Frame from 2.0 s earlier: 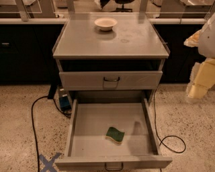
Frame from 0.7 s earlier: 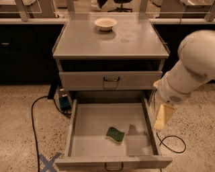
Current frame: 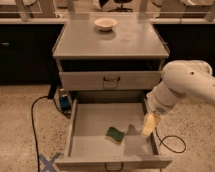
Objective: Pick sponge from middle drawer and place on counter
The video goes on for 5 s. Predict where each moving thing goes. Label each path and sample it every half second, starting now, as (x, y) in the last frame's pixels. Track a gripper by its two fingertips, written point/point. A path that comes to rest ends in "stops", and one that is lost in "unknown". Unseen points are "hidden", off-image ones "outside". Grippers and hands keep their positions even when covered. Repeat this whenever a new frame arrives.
robot gripper with yellow fingers: (144, 136)/(148, 101) (140, 133)/(144, 101) (132, 132)/(137, 104) (126, 138)/(133, 112) (123, 142)/(131, 116) (121, 145)/(130, 119) (116, 146)/(125, 123) (109, 147)/(118, 126) (104, 148)/(114, 129) stops

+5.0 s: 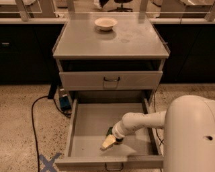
green and yellow sponge: (115, 135) (115, 136) (115, 136) (115, 136) (115, 136) (113, 137) (113, 138) (113, 127) (116, 111) (116, 101) (117, 90)
robot gripper with yellow fingers: (102, 148)/(113, 129) (102, 146)/(112, 128) (101, 147)/(112, 128) (101, 148)/(111, 128) (102, 146)/(111, 129) (104, 142)/(109, 133) (104, 140)/(108, 134) (105, 128)/(109, 122) (108, 112)/(111, 106) (108, 102)/(110, 96) (109, 90)/(111, 85)

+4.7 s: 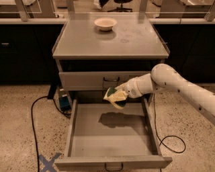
green and yellow sponge: (116, 98) (118, 86) (120, 74) (123, 61) (126, 47) (127, 36) (122, 29) (117, 24) (115, 28) (114, 34) (113, 40)
robot gripper with yellow fingers: (107, 99)/(110, 93) (110, 86)/(112, 81) (113, 74)/(114, 68) (115, 61)/(116, 55) (118, 46)/(119, 41) (119, 35)/(120, 30) (115, 28)/(115, 23) (109, 23)/(111, 18) (107, 28)/(109, 23) (106, 33)/(108, 28) (105, 39)/(107, 34)

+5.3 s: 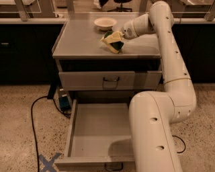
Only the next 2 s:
green and yellow sponge: (113, 42) (113, 44) (114, 45) (115, 46) (116, 47)
robot gripper with yellow fingers: (104, 42)/(106, 37) (104, 44)/(107, 39) (105, 45)/(108, 39) (105, 46)/(109, 38) (105, 47)/(110, 38)

